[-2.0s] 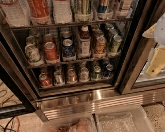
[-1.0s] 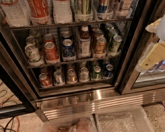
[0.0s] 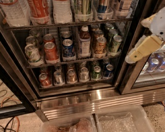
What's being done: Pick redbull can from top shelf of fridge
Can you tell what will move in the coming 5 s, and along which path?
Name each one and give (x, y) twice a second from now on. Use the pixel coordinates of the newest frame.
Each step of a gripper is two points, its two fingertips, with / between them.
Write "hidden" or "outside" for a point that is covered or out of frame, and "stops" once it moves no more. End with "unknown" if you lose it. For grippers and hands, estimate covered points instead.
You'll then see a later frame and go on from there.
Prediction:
robot gripper with yellow fingers: (127, 60)/(142, 23) (118, 54)/(136, 19) (110, 49)/(132, 18) (105, 47)/(130, 18) (105, 45)/(131, 17) (101, 39)/(129, 16) (96, 32)/(126, 14) (91, 30)/(122, 13) (87, 28)/(118, 11) (82, 27)/(112, 10) (83, 30)/(108, 15)

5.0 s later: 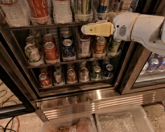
robot gripper with yellow fingers: (83, 30)/(108, 15) (84, 24)/(108, 9) (87, 15)/(111, 1) (89, 15)/(113, 1) (90, 20)/(111, 3) (85, 20)/(109, 4) (84, 18)/(107, 2) (84, 15)/(106, 1) (86, 14)/(107, 2) (88, 14)/(108, 3) (91, 12)/(109, 3)

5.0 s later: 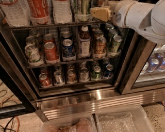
blue and silver Red Bull can: (103, 7) (103, 7) (103, 7) (103, 7) (102, 7) (102, 7) (101, 7) (102, 5) (102, 1) (103, 4) (104, 9)
robot gripper with yellow fingers: (91, 12)/(109, 3) (94, 8)/(111, 1) (95, 9)/(111, 3) (95, 9)/(110, 4) (95, 9)/(109, 4) (94, 9)/(108, 5) (94, 8)/(108, 5) (94, 6)/(108, 3) (94, 0)/(108, 0) (95, 3)/(110, 0) (98, 15)/(112, 7)

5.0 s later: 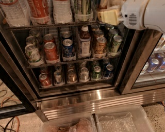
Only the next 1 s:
blue and silver Red Bull can: (104, 9) (106, 14) (106, 17)
robot gripper with yellow fingers: (98, 15)/(112, 7) (101, 23)/(114, 11) (101, 27)/(114, 15)

